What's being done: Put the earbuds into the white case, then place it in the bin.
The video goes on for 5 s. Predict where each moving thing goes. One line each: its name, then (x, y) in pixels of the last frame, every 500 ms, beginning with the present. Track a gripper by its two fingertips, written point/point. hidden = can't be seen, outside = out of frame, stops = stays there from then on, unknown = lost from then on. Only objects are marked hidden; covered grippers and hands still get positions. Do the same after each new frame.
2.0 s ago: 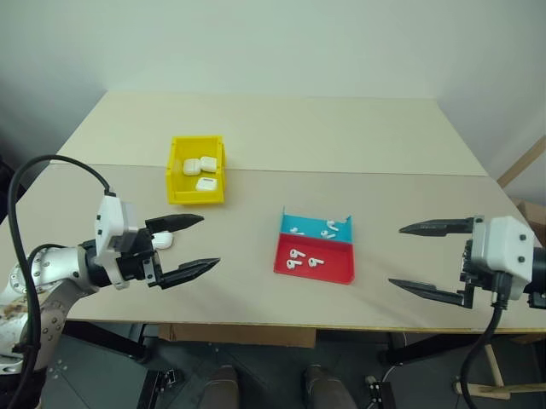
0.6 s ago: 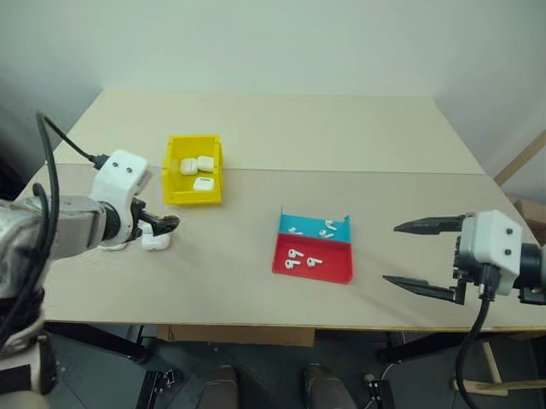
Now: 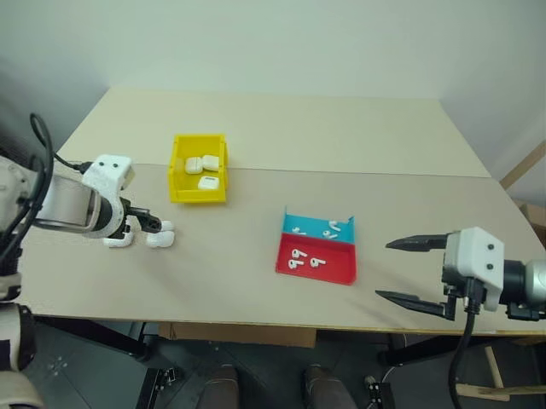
white earbud charging case: (159, 235) (159, 235) (159, 235) (159, 235) (176, 211) (193, 187) (252, 171) (245, 197) (251, 251) (241, 264) (238, 270)
left gripper: (129, 222)/(160, 228) (141, 237)/(171, 239) (145, 236)/(178, 238) (146, 238)/(177, 239) (163, 211)/(193, 220) (179, 184)/(209, 202) (240, 172)/(270, 186) (236, 191)/(270, 219) (245, 233)/(267, 273) (237, 247)/(254, 288) (235, 251)/(251, 293)
right gripper: (386, 246)/(375, 291) (385, 255)/(374, 300) (386, 256)/(375, 299) (387, 255)/(375, 297) (391, 247)/(379, 290) (395, 239)/(382, 282) (381, 227)/(378, 274) (361, 222)/(360, 266) (321, 239)/(319, 279) (314, 248)/(315, 272) (309, 251)/(308, 269)

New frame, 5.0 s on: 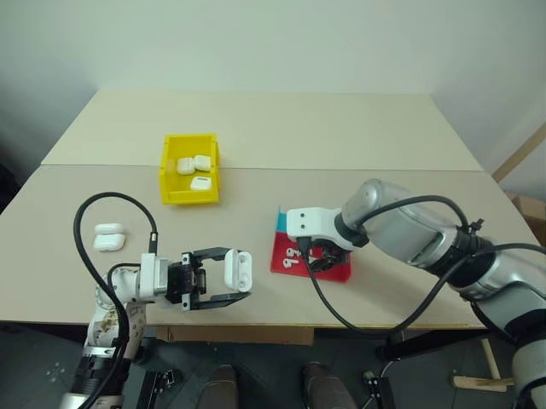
white earbud charging case: (238, 270) (240, 266) (240, 264) (241, 265) (240, 266) (240, 266) (240, 267) (244, 262) (258, 243) (283, 226) (289, 229)
white earbud: (311, 260) (311, 260) (311, 260) (311, 260) (311, 260) (311, 260) (311, 260) (311, 250) (315, 199) (333, 168) (324, 182)
left gripper: (235, 251)/(251, 293) (235, 249)/(253, 289) (235, 247)/(252, 286) (236, 248)/(253, 287) (236, 249)/(252, 287) (236, 250)/(251, 288) (236, 250)/(251, 288) (239, 246)/(256, 284) (251, 227)/(272, 266) (275, 210)/(298, 254) (280, 212)/(305, 259)
right gripper: (309, 251)/(308, 269) (308, 252)/(305, 269) (308, 253)/(305, 269) (309, 254)/(307, 270) (309, 255)/(307, 268) (308, 256)/(307, 265) (308, 256)/(307, 263) (308, 247)/(306, 253) (314, 195)/(308, 204) (330, 159)/(324, 173) (320, 170)/(316, 189)

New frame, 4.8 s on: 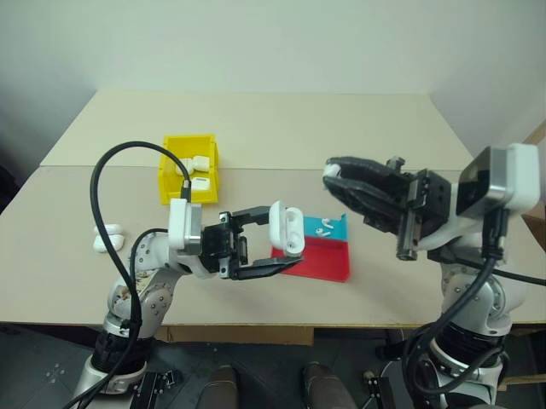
white earbud charging case: (287, 228) (292, 229) (294, 229) (294, 230) (294, 231) (294, 233) (271, 241) (245, 264) (239, 275) (242, 274) (246, 274)
white earbud: (331, 172) (312, 196) (302, 210) (302, 212) (302, 214) (302, 218) (277, 229) (250, 254) (244, 265) (247, 263) (250, 263)
left gripper: (278, 211)/(303, 258) (283, 212)/(309, 260) (286, 212)/(311, 261) (286, 213)/(311, 261) (287, 213)/(311, 262) (287, 215)/(311, 263) (264, 223)/(284, 269) (239, 247)/(256, 288) (234, 258)/(250, 297) (238, 257)/(254, 296) (241, 256)/(257, 295)
right gripper: (327, 161)/(323, 178) (309, 185)/(305, 204) (299, 199)/(295, 218) (299, 200)/(296, 220) (299, 202)/(296, 222) (301, 197)/(296, 225) (314, 179)/(307, 206) (320, 185)/(315, 204) (316, 200)/(313, 215) (318, 205)/(315, 220) (323, 211)/(320, 224)

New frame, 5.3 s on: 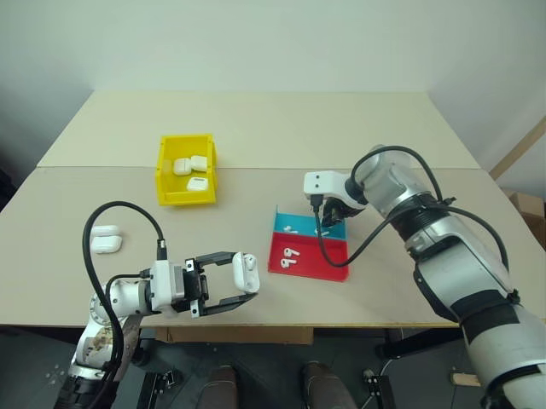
white earbud charging case: (246, 273) (247, 272) (247, 270) (248, 268) (251, 260) (264, 227) (285, 200) (287, 194) (289, 195) (290, 197) (290, 201)
white earbud: (250, 262) (250, 261) (251, 259) (252, 257) (254, 249) (266, 216) (288, 190) (292, 184) (294, 185) (296, 187) (295, 190)
white earbud: (328, 223) (328, 223) hidden hidden hidden (324, 135) (340, 145) (316, 181) (302, 195) (300, 200) (299, 208)
left gripper: (241, 255)/(258, 293) (241, 254)/(258, 291) (242, 253)/(259, 291) (243, 251)/(259, 289) (245, 243)/(262, 281) (255, 213)/(277, 249) (277, 188)/(301, 224) (279, 184)/(305, 221) (281, 185)/(308, 223) (283, 187)/(309, 225) (282, 189)/(308, 229)
right gripper: (324, 215)/(322, 226) (325, 217)/(322, 228) (325, 219)/(322, 228) (325, 221)/(323, 227) (322, 198)/(319, 205) (326, 129)/(319, 138) (344, 131)/(336, 141) (320, 166)/(311, 181) (305, 181)/(297, 197) (302, 184)/(292, 204) (317, 181)/(306, 204)

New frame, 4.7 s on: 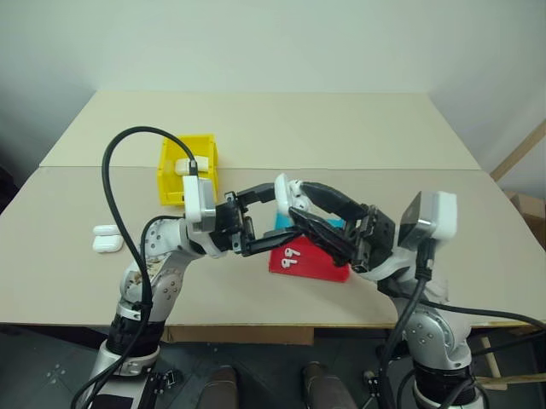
white earbud charging case: (291, 199) (290, 202) (293, 219) (294, 223) (295, 226) (295, 228) (295, 230) (275, 206) (242, 165) (203, 141) (186, 162)
white earbud: (296, 188) (294, 192) (300, 209) (300, 213) (300, 217) (299, 218) hidden hidden hidden hidden hidden
white earbud: (300, 204) (298, 211) (301, 228) (301, 232) (301, 235) (301, 236) hidden hidden hidden hidden hidden
left gripper: (283, 187)/(309, 227) (282, 190)/(307, 230) (287, 204)/(310, 247) (288, 207)/(308, 249) (289, 210)/(305, 250) (289, 212)/(304, 251) (289, 213)/(302, 251) (267, 192)/(284, 224) (231, 158)/(256, 180) (191, 141)/(217, 152) (173, 157)/(203, 156)
right gripper: (301, 185)/(289, 210) (327, 178)/(317, 200) (332, 136)/(322, 163) (308, 163)/(302, 180) (285, 190)/(283, 198) (279, 204)/(278, 210) (289, 206)/(288, 211) (308, 198)/(307, 202) (331, 182)/(330, 186) (348, 180)/(347, 183) (349, 192)/(348, 194)

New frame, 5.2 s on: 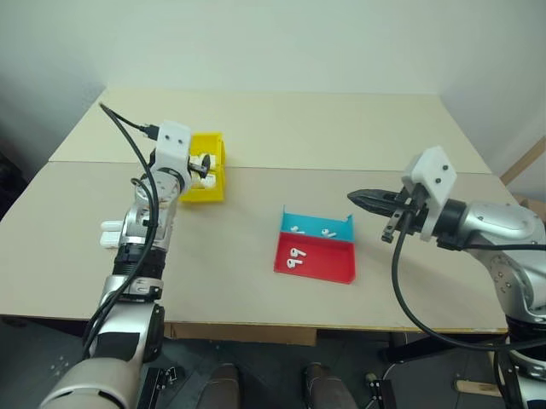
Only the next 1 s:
left gripper: (172, 165)/(207, 160) (203, 141)/(237, 155) (213, 215)/(234, 249)
right gripper: (348, 194)/(347, 197) (352, 203)/(352, 205) (383, 241)/(382, 245)

